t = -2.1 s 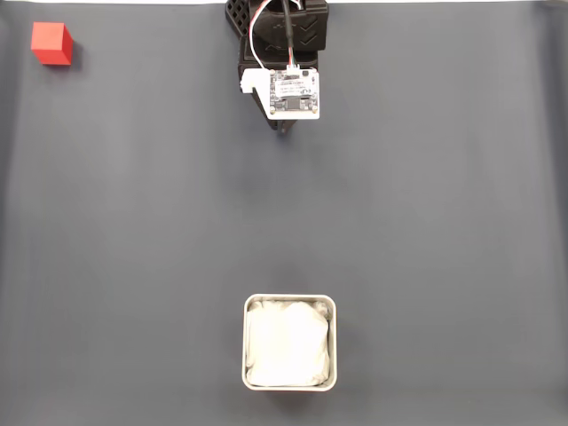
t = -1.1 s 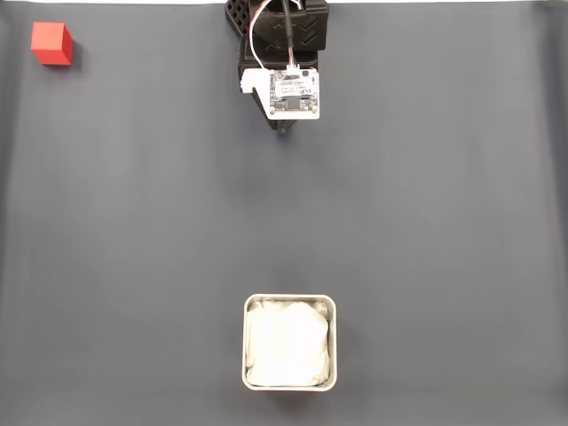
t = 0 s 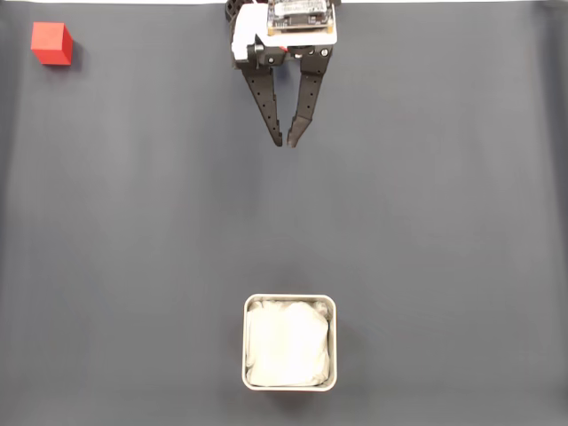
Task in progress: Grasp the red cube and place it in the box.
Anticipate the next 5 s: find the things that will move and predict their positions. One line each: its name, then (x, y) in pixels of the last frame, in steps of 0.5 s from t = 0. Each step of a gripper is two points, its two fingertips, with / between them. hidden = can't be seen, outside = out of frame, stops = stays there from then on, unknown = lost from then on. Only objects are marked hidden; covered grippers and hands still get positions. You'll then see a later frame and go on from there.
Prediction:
black gripper: (280, 146)/(291, 146) (270, 140)/(280, 142) (226, 127)/(236, 131) (184, 107)/(193, 114) (137, 70)/(143, 79) (108, 41)/(111, 50) (89, 28)/(90, 37) (70, 15)/(70, 24) (52, 4)/(50, 14) (45, 2)/(37, 20) (41, 3)/(30, 30)

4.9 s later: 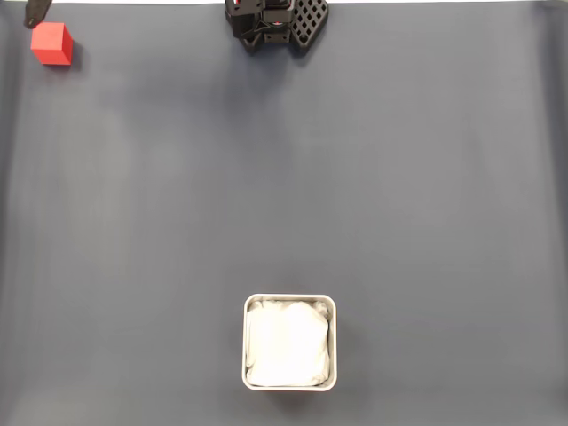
black gripper: (41, 2)/(29, 27) (42, 6)/(33, 39) (46, 13)/(37, 52) (51, 21)/(42, 63) (59, 29)/(51, 71) (59, 32)/(51, 75) (59, 35)/(51, 81) (55, 37)/(47, 86) (55, 39)/(47, 89) (55, 39)/(47, 83) (55, 39)/(48, 72)

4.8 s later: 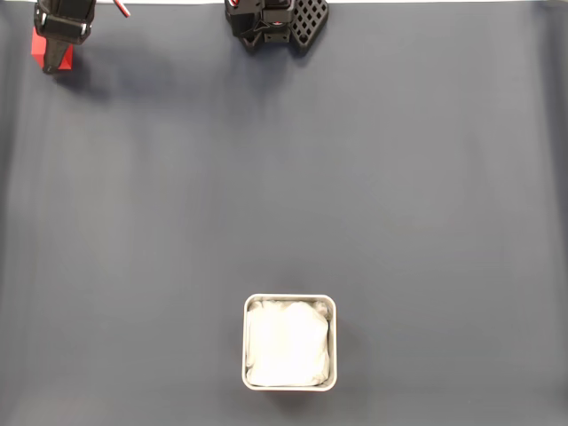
red cube: (51, 48) (51, 48) (43, 47) (29, 57) (22, 96) (15, 135) (30, 180) (59, 228) (101, 263) (150, 289) (189, 310)
black gripper: (55, 39)/(48, 73) (55, 39)/(47, 69) (46, 38)/(38, 68) (33, 48)/(27, 79) (20, 89)/(22, 120) (7, 129)/(16, 160) (17, 171)/(37, 205) (43, 214)/(76, 251) (83, 252)/(125, 285) (130, 285)/(177, 308) (166, 308)/(217, 324)

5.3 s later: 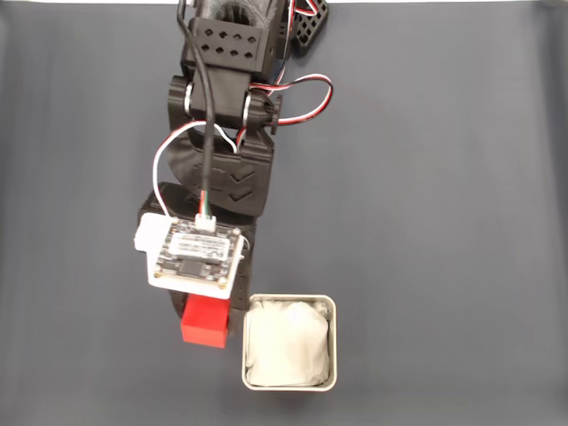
red cube: (206, 320) (237, 330) (272, 332) (282, 335) (290, 336) (291, 334) (282, 334) stops
black gripper: (182, 319)/(233, 334) (213, 334)/(264, 344) (249, 336)/(300, 345) (257, 341)/(309, 347) (266, 342)/(318, 348) (266, 341)/(319, 346) (267, 342)/(383, 315) (266, 340)/(401, 301) (266, 337)/(402, 299) (274, 315)/(375, 288) (294, 267)/(307, 269)

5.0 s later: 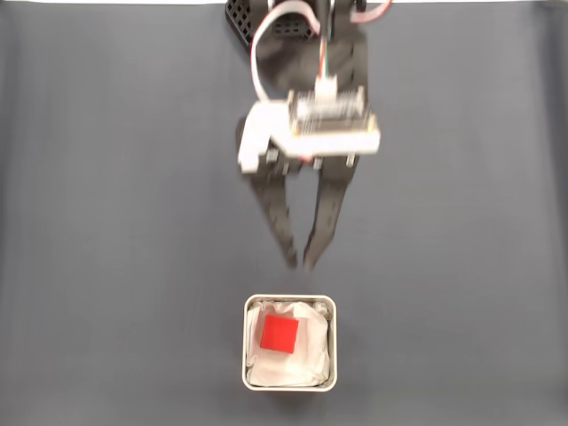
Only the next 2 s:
black gripper: (294, 267)/(307, 269) (292, 171)/(304, 170) (275, 154)/(284, 157) (273, 129)/(281, 133) (273, 129)/(281, 133)

